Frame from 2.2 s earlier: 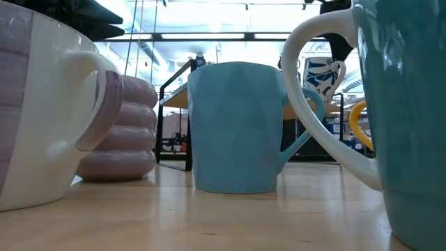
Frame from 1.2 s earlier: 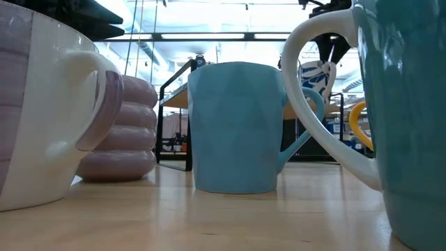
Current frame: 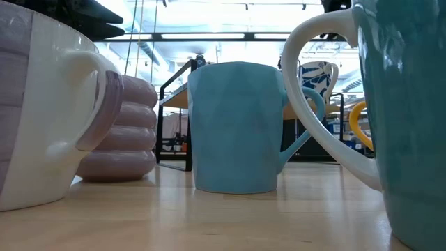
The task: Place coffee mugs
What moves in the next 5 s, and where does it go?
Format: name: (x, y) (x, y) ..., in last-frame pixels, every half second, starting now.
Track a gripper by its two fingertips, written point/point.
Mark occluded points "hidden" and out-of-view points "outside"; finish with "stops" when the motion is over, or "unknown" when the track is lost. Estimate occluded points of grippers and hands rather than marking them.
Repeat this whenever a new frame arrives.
yellow mug: (390, 130) (390, 130) (390, 130) (390, 130) (390, 130) (390, 130) (390, 130) (390, 130) (390, 130) (379, 114) (366, 93)
robot's left gripper: (126, 30)/(125, 20) (136, 30)/(135, 18) (150, 28)/(150, 17) (155, 22)/(154, 11) (156, 24)/(155, 14) (157, 21)/(157, 13) (159, 16)/(159, 8) stops
robot's right gripper: (327, 40)/(321, 37) (320, 25)/(315, 26) (326, 25)/(319, 28) (342, 14)/(332, 19) (381, 9)/(365, 18) outside outside outside outside outside outside

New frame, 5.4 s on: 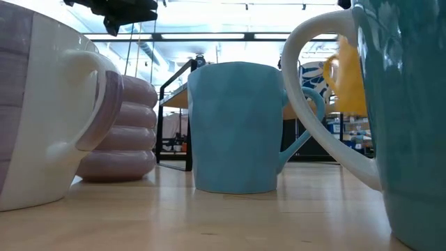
yellow mug: (355, 77) (315, 51) (283, 49) (274, 57) hidden hidden hidden hidden hidden hidden hidden
robot's right gripper: (414, 63)/(407, 63) (343, 49)/(339, 49) (302, 47)/(299, 46) (280, 63)/(278, 62) (276, 83)/(274, 82) (276, 84)/(273, 83) (277, 84)/(274, 83) (276, 84)/(269, 80) (276, 83)/(269, 78) (275, 82)/(269, 77) (275, 80)/(271, 75)

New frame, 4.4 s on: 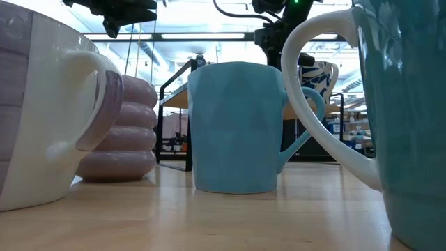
robot's left gripper: (159, 15)/(158, 5) (159, 15)/(158, 5) (159, 14)/(158, 5) (158, 16)/(158, 6) (156, 14)/(153, 2) (156, 14)/(153, 3) (156, 15)/(154, 4) (142, 40)/(140, 28) (117, 47)/(111, 32) (114, 39)/(107, 19) (127, 50)/(119, 32)
robot's right gripper: (275, 82)/(269, 78) (275, 81)/(271, 76) (275, 78)/(270, 73) (277, 66)/(272, 61) (265, 42)/(263, 42) (273, 10)/(268, 16) outside (300, 17)/(295, 24) (296, 54)/(292, 53) (291, 55)/(290, 51) (288, 71)/(289, 64)

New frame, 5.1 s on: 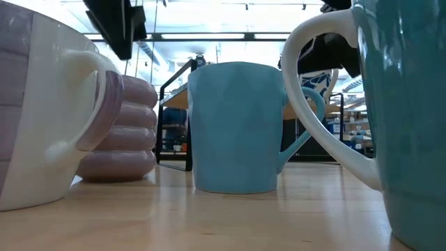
lilac ribbed mug: (115, 128) (115, 129) (116, 130) (134, 90) (156, 40) (179, 27) (202, 40) (214, 63) (219, 74) stops
robot's left gripper: (126, 58)/(119, 42) (125, 90)/(119, 83) (119, 113)/(109, 111) (101, 104)/(98, 103) (121, 13)/(115, 11) outside (190, 26)/(188, 26) (207, 63)/(205, 64) (212, 73)/(210, 73) (215, 71)/(214, 72) (213, 75)/(212, 75)
robot's right gripper: (289, 73)/(290, 66) (288, 74)/(290, 67) (288, 75)/(289, 69) (288, 77)/(289, 71) (290, 74)/(291, 69) (294, 71)/(295, 67) (294, 69)/(295, 65) (292, 65)/(293, 62) (291, 64)/(293, 61) stops

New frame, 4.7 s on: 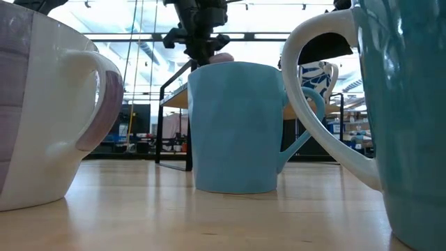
lilac ribbed mug: (220, 73) (223, 77) (224, 77) (226, 77) (228, 77) (230, 78) stops
robot's left gripper: (213, 72)/(211, 72) (216, 76)/(214, 77) (218, 76)/(214, 77) (220, 77)/(213, 78) (222, 74)/(215, 75) (225, 72)/(218, 74) (229, 70)/(220, 73) (230, 64)/(222, 67) (229, 58)/(221, 61) (225, 33)/(218, 32) (200, 32)/(186, 23)
robot's right gripper: (291, 63)/(293, 61) (290, 62)/(292, 60) (289, 62)/(292, 59) (289, 61)/(292, 59) (287, 59)/(290, 57) (287, 58)/(289, 56) (287, 58)/(290, 57) (287, 58)/(290, 57) (287, 58)/(290, 57) (298, 71)/(299, 66) (307, 73)/(308, 67)

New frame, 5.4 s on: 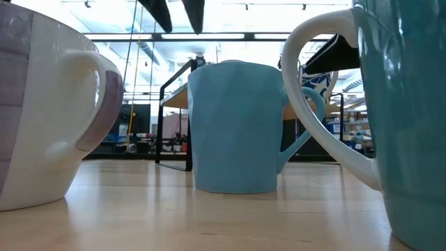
light blue faceted mug: (243, 128) (243, 128) (243, 128) (244, 123) (249, 99) (254, 75) (273, 16) (253, 20) (224, 31) (196, 47) (193, 56)
robot's left gripper: (198, 34)/(170, 33) (206, 28)/(171, 41) (205, 52)/(170, 72) (209, 96)/(176, 111) (195, 102)/(182, 108) (203, 74)/(201, 75) outside outside (222, 3)/(222, 1) (201, 30)/(202, 29) (198, 39)/(199, 37)
robot's right gripper: (305, 72)/(307, 66) (304, 71)/(306, 67) (303, 70)/(305, 67) (303, 70)/(304, 67) (303, 71)/(304, 68) (303, 71)/(304, 67) (313, 50)/(315, 47) stops

